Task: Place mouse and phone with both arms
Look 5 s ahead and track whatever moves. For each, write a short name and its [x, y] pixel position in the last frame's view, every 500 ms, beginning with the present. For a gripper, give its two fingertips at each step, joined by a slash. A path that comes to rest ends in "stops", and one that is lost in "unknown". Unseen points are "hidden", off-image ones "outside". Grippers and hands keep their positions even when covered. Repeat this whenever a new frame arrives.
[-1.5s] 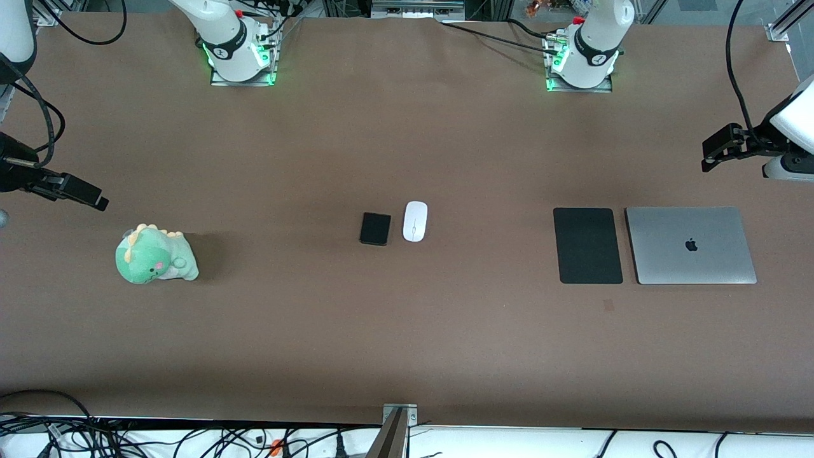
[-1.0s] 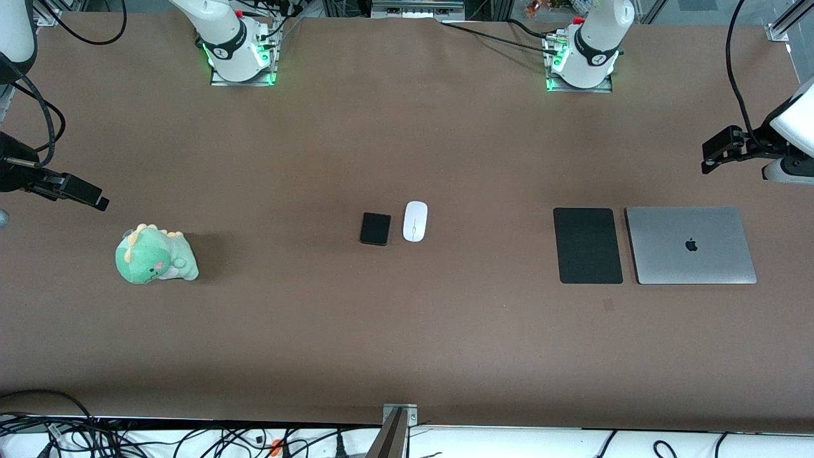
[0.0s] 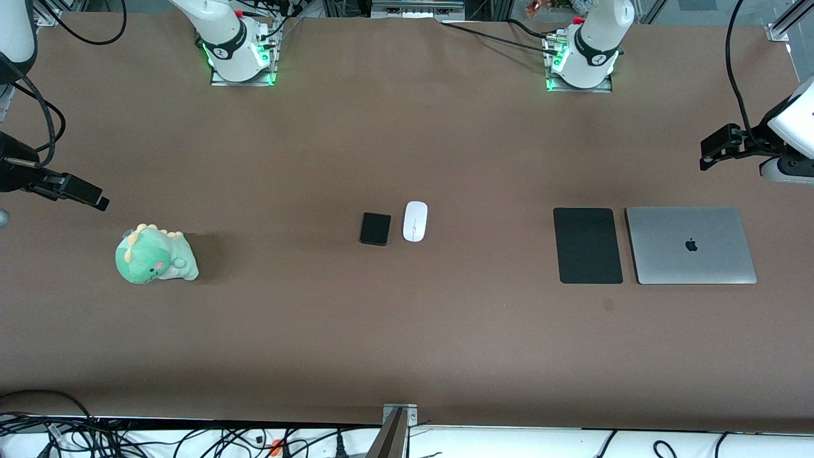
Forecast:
white computer mouse: [415, 220] [415, 220] [415, 220] [415, 220] [415, 220] [415, 220] [415, 220] [420, 221] [431, 222] [441, 223] hidden
robot's left gripper: [703, 166]/[758, 170] [681, 145]/[731, 151] [627, 165]/[667, 178] [551, 203]/[589, 216] [457, 222]/[493, 228] [407, 222]/[441, 226] [400, 221]/[432, 227] [400, 219]/[431, 225] [406, 223]/[426, 227] [431, 221]/[454, 223] [545, 250]/[571, 248]
robot's right gripper: [61, 196]/[104, 206] [61, 196]/[105, 206] [62, 196]/[105, 205] [62, 196]/[106, 205] [63, 196]/[107, 205] [70, 195]/[114, 204] [71, 195]/[115, 203] [71, 195]/[115, 203] [97, 193]/[142, 198] [113, 192]/[157, 197] [138, 196]/[182, 198]

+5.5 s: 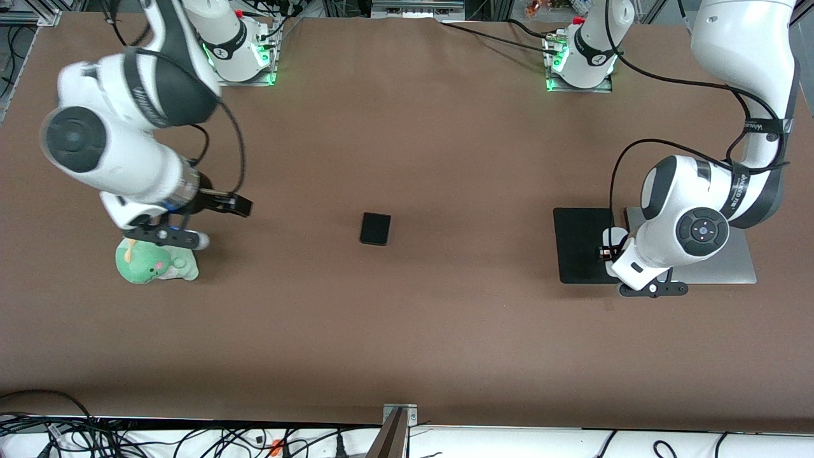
white computer mouse: [614, 247] [590, 246] stops
small black phone: [375, 229] [375, 229] [375, 229] [375, 229] [375, 229] [370, 230] [320, 243] [269, 255] [256, 255] [245, 254] [239, 253]
robot's left gripper: [603, 256]/[628, 255] [580, 249]/[602, 250] [580, 247]/[613, 247] [607, 242]/[645, 242] [658, 206]/[708, 210] [703, 178]/[761, 181] [702, 161]/[753, 163] [695, 162]/[747, 165] [694, 163]/[745, 166] [687, 163]/[738, 166] [684, 160]/[735, 164]
robot's right gripper: [203, 205]/[245, 212] [286, 229]/[323, 237] [344, 235]/[378, 242] [354, 237]/[386, 243] [360, 233]/[392, 238] [358, 236]/[384, 240] [316, 254]/[344, 255] [252, 264]/[281, 264] [230, 260]/[257, 259] [221, 262]/[253, 261] [214, 262]/[248, 262]

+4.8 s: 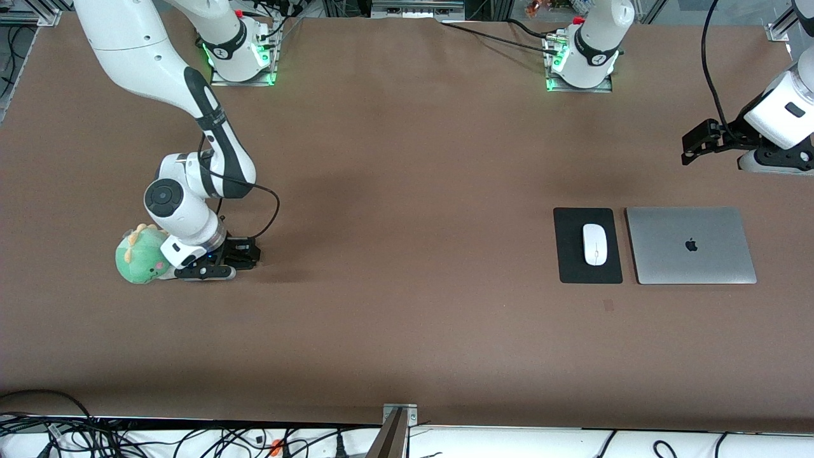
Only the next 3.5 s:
robot's right gripper: [220, 262]/[253, 262] [198, 264]/[234, 264] [144, 241]/[185, 243] [91, 203]/[136, 208] [65, 185]/[110, 191] [52, 178]/[97, 186] [44, 193]/[90, 200] [47, 208]/[93, 216]

